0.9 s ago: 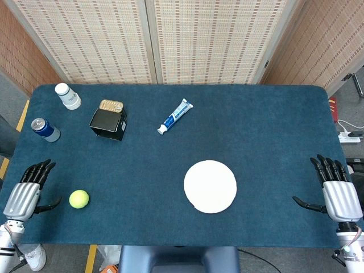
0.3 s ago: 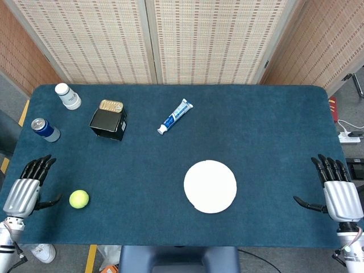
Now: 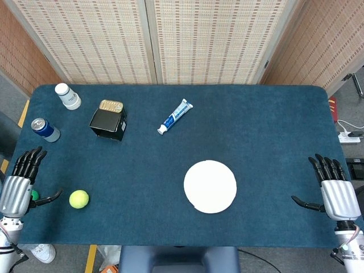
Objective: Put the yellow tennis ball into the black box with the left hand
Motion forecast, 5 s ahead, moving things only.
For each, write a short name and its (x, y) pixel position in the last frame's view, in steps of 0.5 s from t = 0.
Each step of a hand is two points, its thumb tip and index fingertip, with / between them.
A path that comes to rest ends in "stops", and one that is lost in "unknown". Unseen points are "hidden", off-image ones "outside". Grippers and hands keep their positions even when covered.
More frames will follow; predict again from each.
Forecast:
yellow tennis ball: (79, 199) (79, 199) (79, 199) (79, 199) (79, 199) (79, 199) (82, 193) (86, 182) (92, 171) (98, 161) (104, 156)
left robot hand: (62, 190)/(47, 151) (58, 188)/(47, 186) (63, 195)/(55, 201) (73, 212)/(65, 218) (82, 216)/(74, 221) (88, 214)/(80, 219) (91, 206)/(83, 210) (93, 193)/(86, 197) (97, 181)/(90, 184) (105, 171)/(99, 173) (111, 164)/(104, 167)
right robot hand: (292, 196)/(309, 158) (292, 196)/(309, 158) (292, 197)/(308, 158) (290, 199)/(305, 160) (288, 200)/(303, 160) (288, 200)/(303, 160) (289, 200)/(304, 160) (288, 200)/(303, 160) (286, 199)/(301, 160) (286, 197)/(300, 158) (286, 195)/(300, 157)

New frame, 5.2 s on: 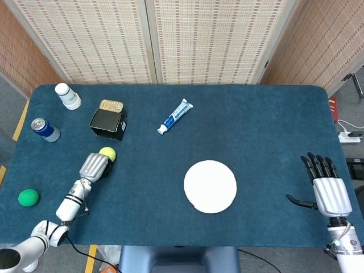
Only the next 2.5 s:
yellow tennis ball: (107, 155) (113, 141) hidden (110, 129) stops
left robot hand: (112, 162)/(105, 164) (125, 162)/(125, 150) (120, 157)/(114, 134) (119, 161)/(114, 139) (100, 176)/(97, 150) (42, 210)/(39, 189)

